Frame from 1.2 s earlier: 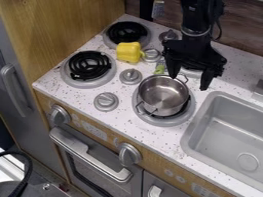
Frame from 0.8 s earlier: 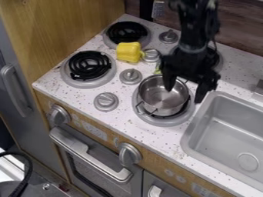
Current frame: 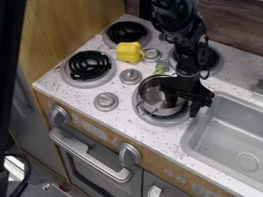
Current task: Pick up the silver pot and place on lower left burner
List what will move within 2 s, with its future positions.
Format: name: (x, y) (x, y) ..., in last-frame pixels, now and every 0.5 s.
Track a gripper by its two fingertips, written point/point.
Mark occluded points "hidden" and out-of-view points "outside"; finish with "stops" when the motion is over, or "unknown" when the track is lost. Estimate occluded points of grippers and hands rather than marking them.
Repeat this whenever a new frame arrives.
silver pot: (163, 95) (157, 88) (134, 55) (106, 55) (91, 57)
black robot gripper: (171, 107)/(192, 117) (173, 100)/(179, 104) (150, 65)/(155, 67) (122, 61)/(127, 63) (105, 61)/(111, 64)

